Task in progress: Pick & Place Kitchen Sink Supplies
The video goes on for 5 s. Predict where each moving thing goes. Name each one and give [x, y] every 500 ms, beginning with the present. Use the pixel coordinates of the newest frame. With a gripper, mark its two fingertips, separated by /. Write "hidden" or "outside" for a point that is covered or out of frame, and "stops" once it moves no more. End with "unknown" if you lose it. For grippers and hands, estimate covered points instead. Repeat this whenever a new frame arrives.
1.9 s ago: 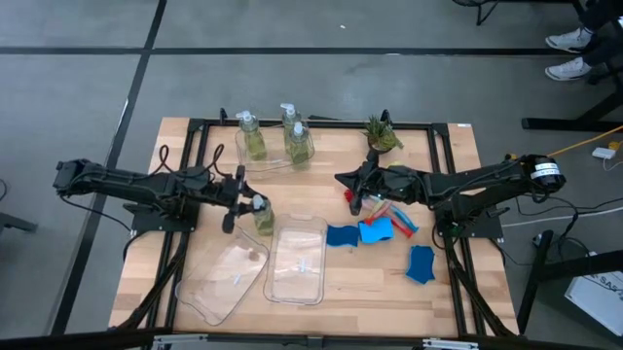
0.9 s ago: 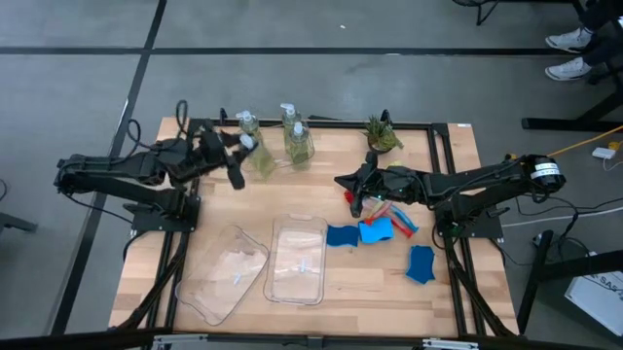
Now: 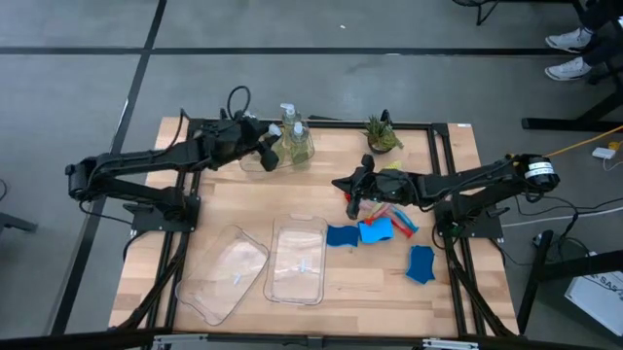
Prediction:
robot's left gripper: [278, 127]/[282, 133] [273, 134]/[278, 139] [271, 134]/[278, 142] [263, 132]/[272, 144] [255, 148]/[261, 163] [253, 171]/[259, 184] [255, 182]/[257, 197] [251, 182]/[252, 197] [252, 184]/[252, 201] [253, 188]/[252, 205] [252, 181]/[253, 197]

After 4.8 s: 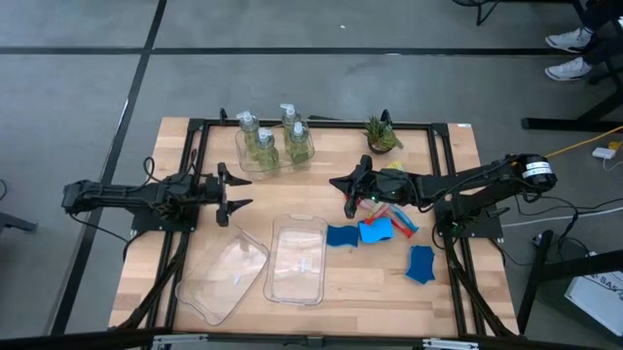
slim red dish brush: [387, 199] [387, 199] [387, 199] [387, 199] [387, 199] [387, 199] [386, 199] [372, 199] [351, 204] [324, 219] [297, 234]
robot's right gripper: [329, 181]/[329, 180] [331, 182]/[331, 182] [333, 198]/[333, 198] [359, 205]/[362, 194] [382, 217]/[384, 202] [381, 216]/[379, 203] [376, 211]/[376, 207] [368, 210]/[368, 206] [336, 191]/[337, 186] [301, 209]/[300, 204] [283, 238]/[282, 234]

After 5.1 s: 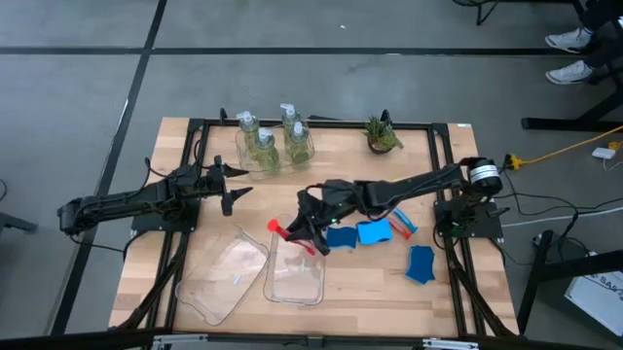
slim red dish brush: [292, 237] [286, 237] [275, 242] stops
yellow dish brush: hidden hidden hidden [385, 196] [385, 196] [385, 196] [385, 196] [385, 196] [382, 196] [379, 196] [366, 189]
robot's right gripper: [285, 238]/[284, 234] [288, 232]/[287, 224] [287, 220]/[287, 211] [314, 215]/[314, 206] [357, 200]/[358, 193] [386, 200]/[387, 193] [386, 200]/[387, 189] [385, 201]/[386, 187] [381, 200]/[381, 189] [375, 197]/[376, 195] [373, 194]/[373, 192]

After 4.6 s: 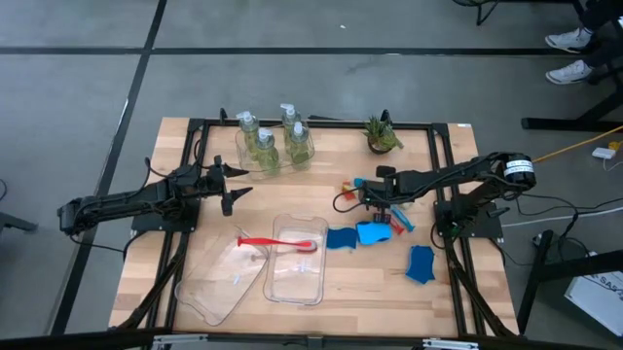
yellow dish brush: [379, 195] [363, 187] [346, 187] [324, 216] [306, 237] [294, 248] [295, 250] [282, 256] stops
robot's right gripper: [375, 197]/[376, 195] [369, 192]/[370, 189] [339, 190]/[339, 187] [322, 227]/[321, 224] [304, 261]/[302, 258] [295, 256]/[293, 253] [296, 257]/[294, 254] [296, 254]/[293, 247] [295, 253]/[290, 239] [311, 237]/[307, 222] [339, 208]/[340, 194]

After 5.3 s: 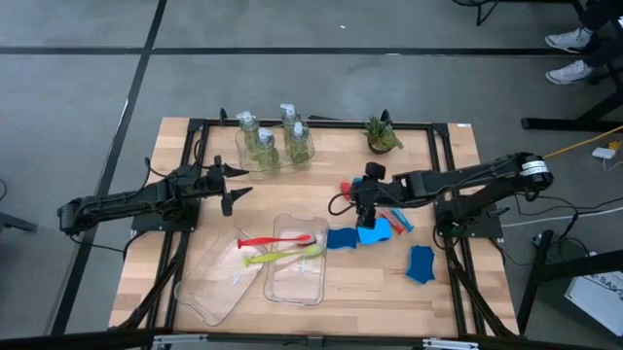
wide red dish brush: [372, 207] [372, 207] [372, 207] [372, 207] [366, 205] [349, 192] [340, 189] [335, 195] [312, 204] [303, 206] [303, 206]
robot's left gripper: [249, 173]/[253, 188] [249, 173]/[253, 188] [249, 173]/[253, 188] [249, 173]/[253, 188] [249, 173]/[253, 188] [249, 173]/[253, 188] [248, 169]/[252, 184] [246, 177]/[243, 194] [219, 198]/[209, 218] [250, 188]/[244, 206] [294, 194]/[291, 214]
robot's right gripper: [351, 202]/[354, 188] [367, 192]/[371, 183] [364, 199]/[368, 192] [361, 205]/[364, 198] [359, 203]/[360, 201] [340, 188]/[340, 185] [331, 185]/[331, 182] [328, 196]/[327, 192] [306, 211]/[304, 208] [297, 211]/[294, 208] [301, 213]/[298, 209]

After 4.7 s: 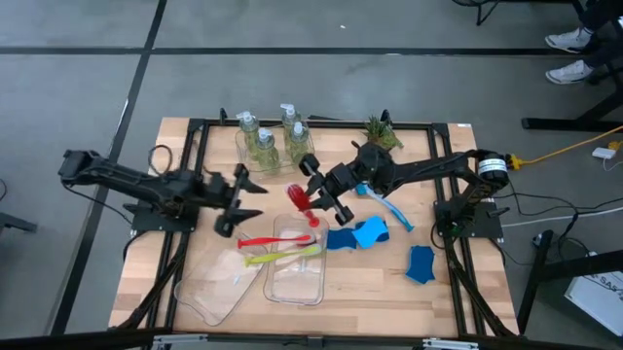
wide red dish brush: [303, 205] [303, 207] [303, 208] [304, 210] [304, 205] [291, 206] [280, 224] [275, 251] [272, 273] stops
robot's left gripper: [269, 192]/[264, 211] [306, 196]/[303, 216] [320, 210]/[317, 226] [317, 212]/[316, 216] [310, 203]/[310, 207] [292, 202]/[292, 206] [274, 224]/[274, 227] [263, 258]/[263, 262] [267, 268]/[268, 271] [270, 271]/[271, 275] [270, 266]/[271, 272]
robot's right gripper: [298, 209]/[295, 205] [301, 215]/[299, 211] [301, 218]/[298, 214] [300, 219]/[296, 214] [299, 214]/[295, 208] [324, 218]/[317, 201] [349, 218]/[347, 203] [356, 192]/[359, 176] [350, 189]/[354, 174] stops

